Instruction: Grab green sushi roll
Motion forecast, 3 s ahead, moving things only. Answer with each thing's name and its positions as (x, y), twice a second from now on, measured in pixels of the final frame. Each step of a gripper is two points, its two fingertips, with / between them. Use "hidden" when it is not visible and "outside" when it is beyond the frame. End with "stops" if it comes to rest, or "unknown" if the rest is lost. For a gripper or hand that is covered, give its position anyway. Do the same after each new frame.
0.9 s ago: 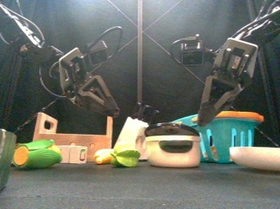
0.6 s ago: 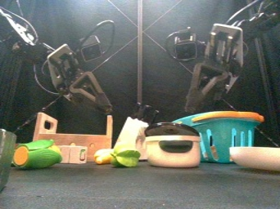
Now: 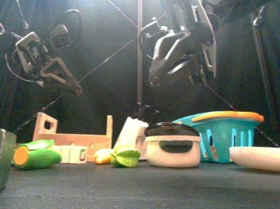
green sushi roll: (5, 159) (5, 159) (5, 159) (5, 159) (8, 161) (13, 164) (18, 168)
left gripper: (80, 91)/(77, 93) (73, 91)/(70, 93) (70, 95)/(66, 96) (67, 95)/(64, 96) (66, 95)/(62, 97) stops
right gripper: (152, 83)/(156, 84) (139, 96)/(143, 97) (63, 73)/(87, 97) (18, 102)/(65, 125) (0, 121)/(50, 143) (0, 134)/(39, 153) (0, 147)/(28, 164)

